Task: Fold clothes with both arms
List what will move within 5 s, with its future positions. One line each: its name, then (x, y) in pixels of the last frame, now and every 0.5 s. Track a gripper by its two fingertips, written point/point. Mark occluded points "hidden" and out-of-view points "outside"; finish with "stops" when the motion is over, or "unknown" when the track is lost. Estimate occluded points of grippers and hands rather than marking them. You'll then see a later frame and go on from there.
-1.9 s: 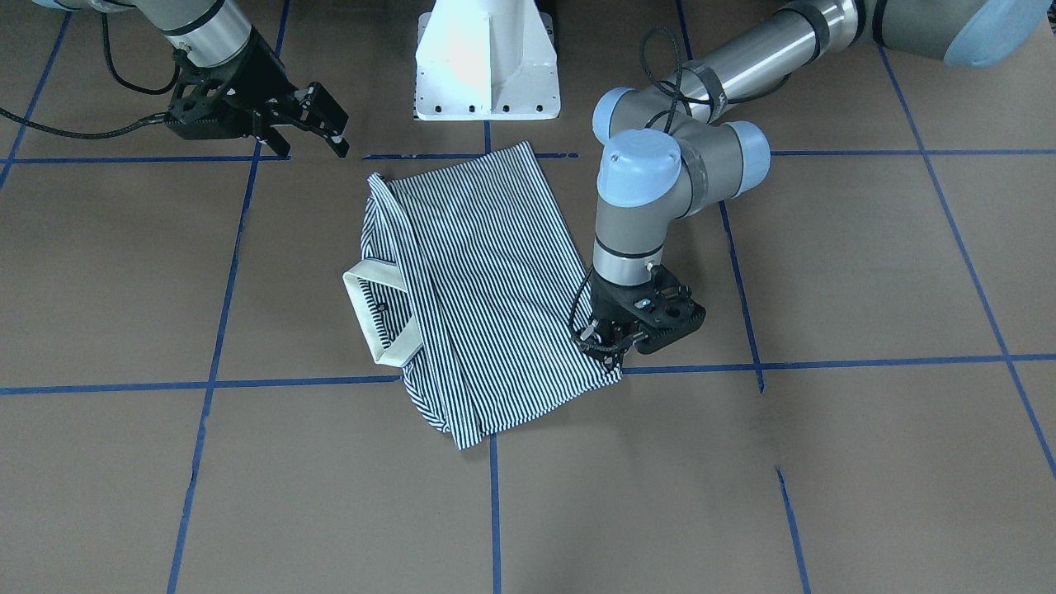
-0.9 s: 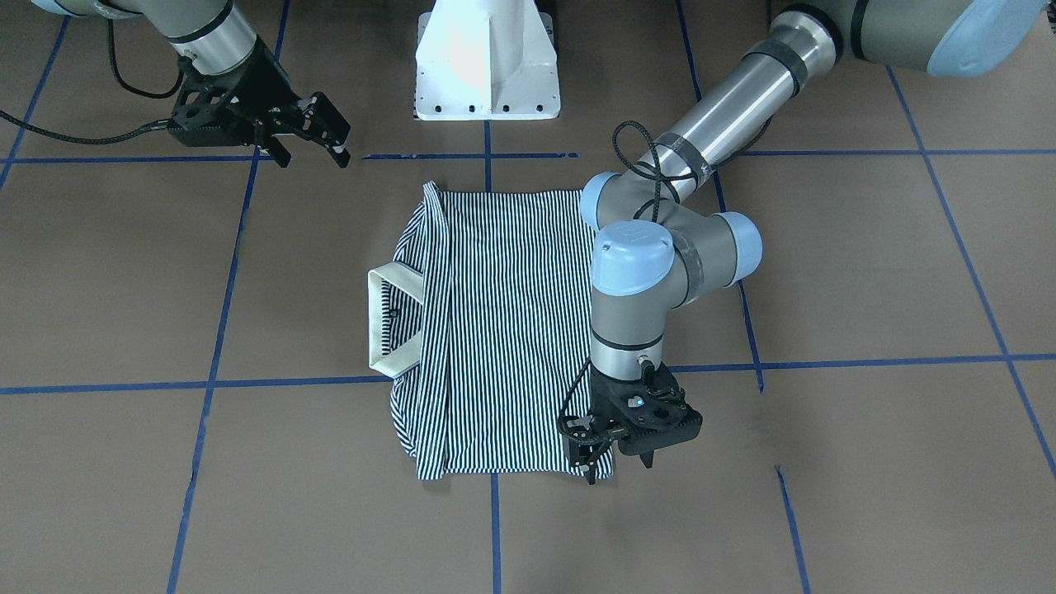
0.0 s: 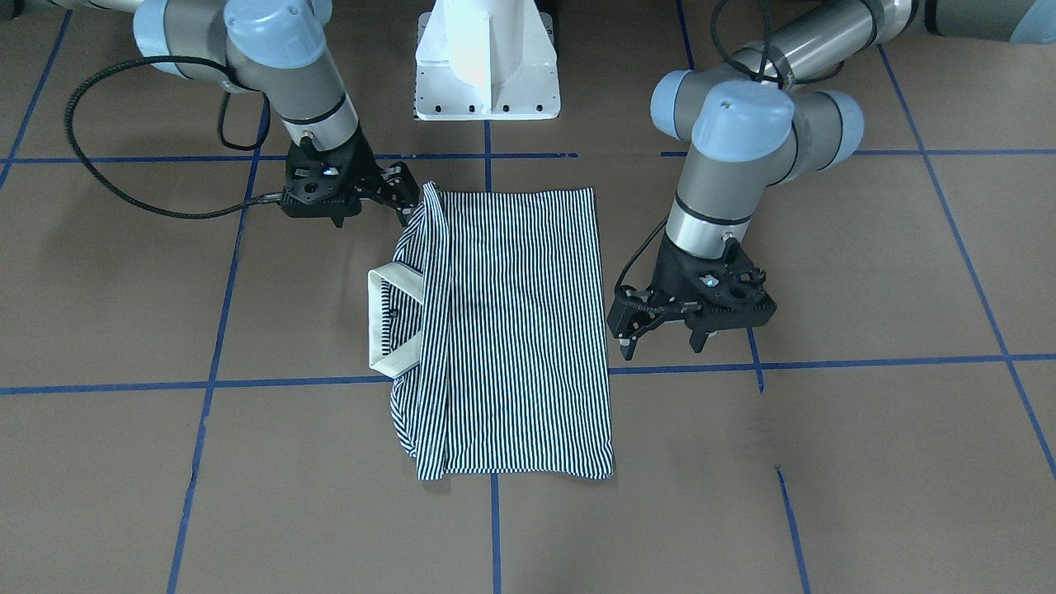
robot's left gripper: (690, 353)/(626, 359) (694, 268)/(629, 270) stops
robot's right gripper: (403, 222)/(344, 224) (457, 228)/(400, 230) (459, 227)/(405, 230) (449, 224)/(396, 227) (447, 222)/(394, 225) (438, 219)/(384, 221) (409, 220)/(355, 220) (384, 227)/(327, 230) (430, 252)/(372, 258) (432, 267)/(377, 273) (431, 267)/(376, 273)

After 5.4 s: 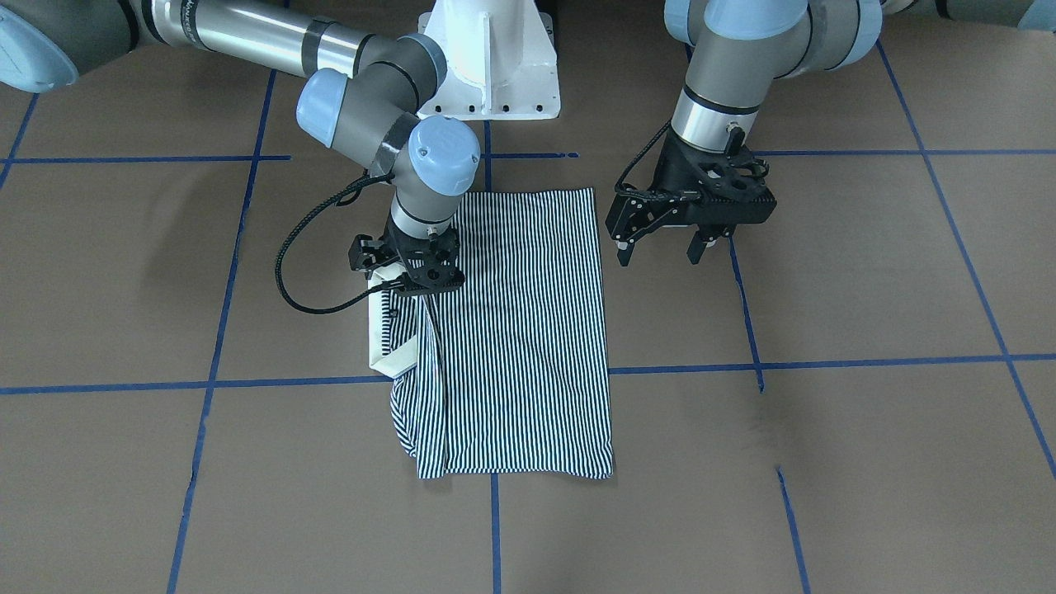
robot's left gripper: (688, 262)/(624, 263) (686, 261)/(621, 261) (685, 259)/(620, 260) (702, 264)/(635, 263) (714, 268)/(646, 266) (714, 269)/(647, 267) (712, 268)/(645, 265) (711, 267)/(644, 264) (674, 233)/(615, 239) (604, 180)/(558, 198) (606, 186)/(566, 209)
robot's right gripper: (424, 269)/(369, 275) (366, 294)/(306, 301) (385, 313)/(322, 324) (441, 360)/(379, 375) (439, 370)/(378, 384) (431, 366)/(372, 380) (399, 382)/(337, 397) (335, 406)/(267, 426) (374, 345)/(306, 357) (389, 265)/(326, 268) (398, 245)/(336, 247)

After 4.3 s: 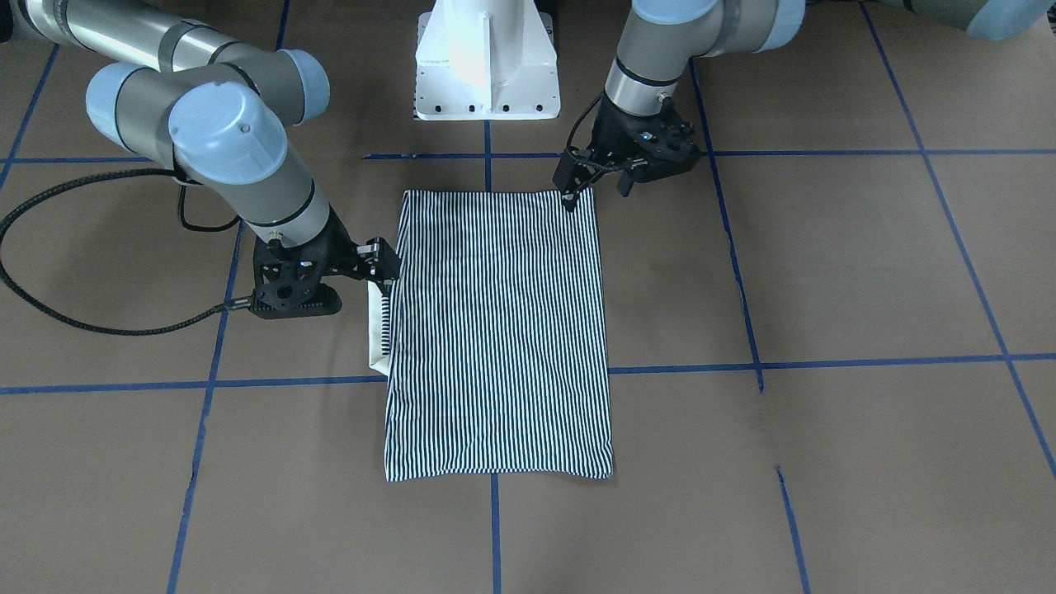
robot's left gripper: (622, 198)/(571, 211) (603, 180)/(561, 202) (605, 188)/(567, 211) (601, 189)/(566, 209) (600, 191)/(570, 209) (594, 196)/(576, 207) (585, 201)/(583, 202) (582, 193)/(581, 194) stops
robot's right gripper: (384, 292)/(319, 297) (394, 250)/(332, 251) (401, 243)/(339, 245) (400, 243)/(339, 245) (400, 243)/(339, 245) (400, 243)/(338, 245) (399, 244)/(338, 245) (402, 235)/(341, 232) (434, 211)/(381, 195) (461, 216)/(419, 188) (471, 225)/(433, 195)

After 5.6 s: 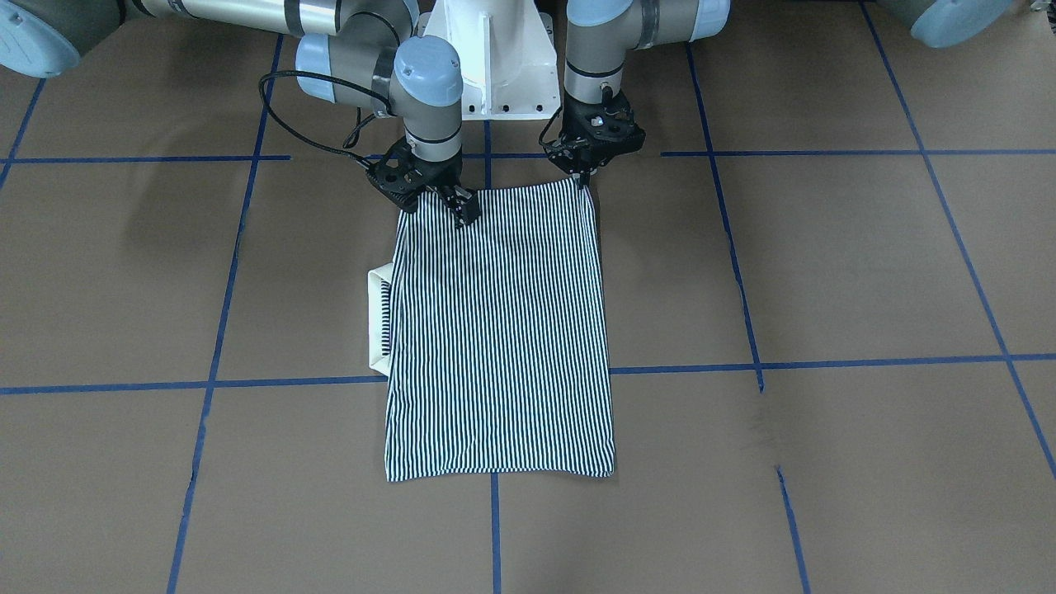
robot's right gripper: (459, 224)/(422, 194) (458, 224)/(422, 194) (455, 219)/(431, 200) (455, 216)/(441, 205) (451, 212)/(449, 212) (452, 215)/(445, 210) (460, 224)/(426, 198) (455, 225)/(426, 201) (451, 219)/(438, 209) (450, 213)/(447, 211) (450, 199)/(446, 197)

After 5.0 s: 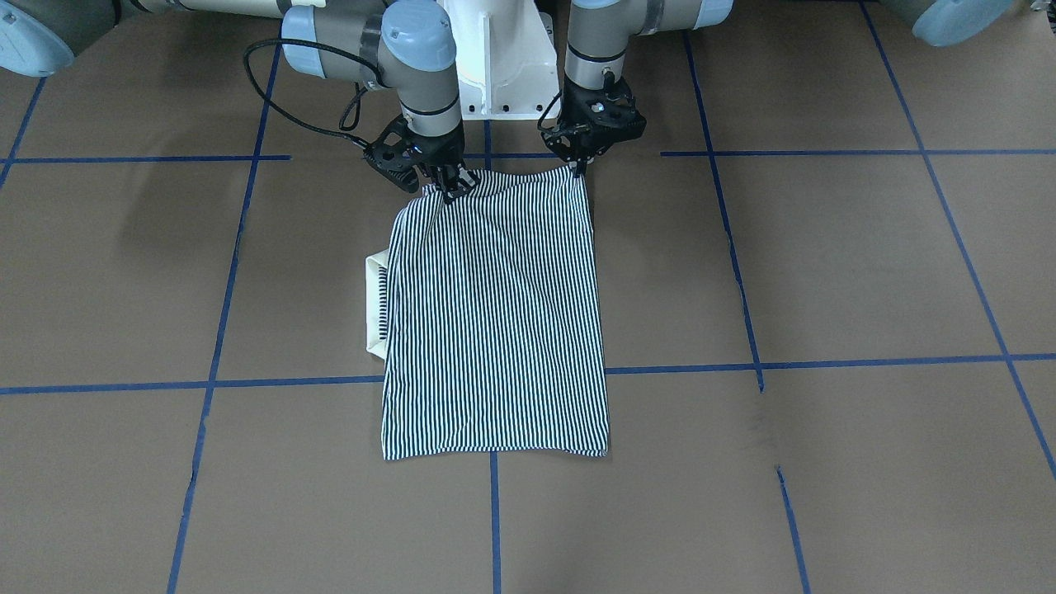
striped shirt with white collar: (492, 315) (494, 309) (496, 304) (498, 298) (500, 310) (502, 326) (503, 337) stops
robot's left gripper: (577, 176)/(576, 176) (572, 127)/(571, 127) (568, 134)/(567, 134) (578, 194)/(577, 194) (580, 214)/(579, 214) (619, 326)/(611, 329) (682, 377)/(637, 393) (688, 348)/(634, 361) (683, 336)/(629, 347) (656, 340)/(607, 353) (640, 364)/(607, 373)
robot's right gripper: (450, 200)/(447, 197) (447, 164)/(443, 162) (447, 170)/(444, 168) (457, 223)/(453, 221) (458, 257)/(455, 255) (463, 345)/(458, 342) (450, 425)/(401, 400) (449, 407)/(388, 387) (410, 396)/(344, 385) (343, 394)/(276, 383) (317, 393)/(250, 383)

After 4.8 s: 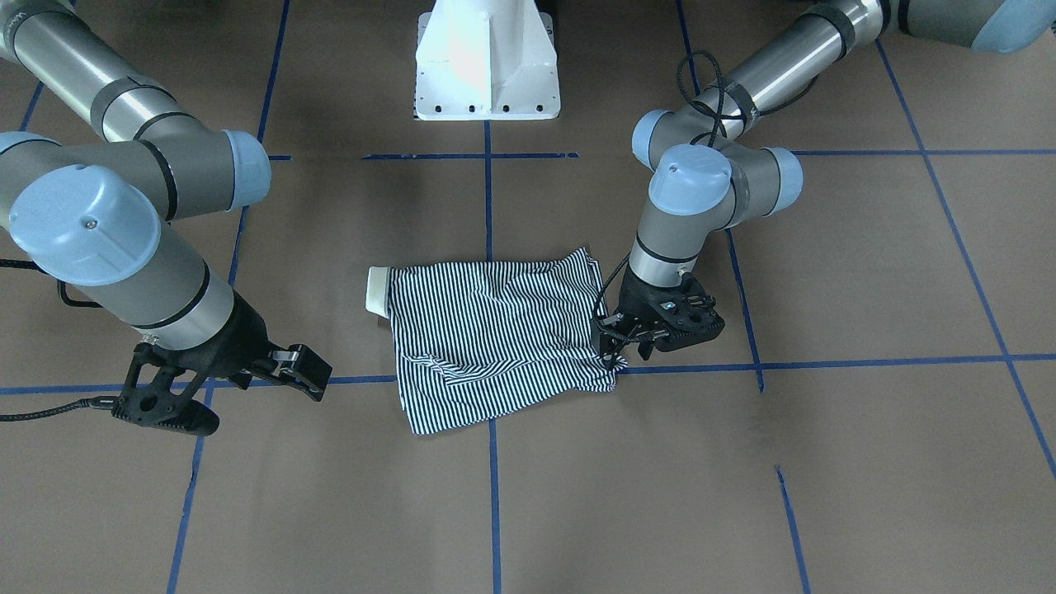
robot's left gripper: (643, 357)/(605, 367) (632, 369)/(609, 375) (617, 372)/(616, 372) (621, 383)/(620, 383) (641, 403)/(640, 403) (683, 408)/(637, 418) (818, 398)/(752, 400) (1037, 322)/(957, 315) outside outside outside
robot's right gripper: (320, 393)/(252, 383) (314, 393)/(247, 383) (308, 393)/(241, 382) (305, 390)/(239, 379) (303, 390)/(237, 379) (274, 401)/(205, 391) (110, 403)/(34, 404) outside outside outside outside

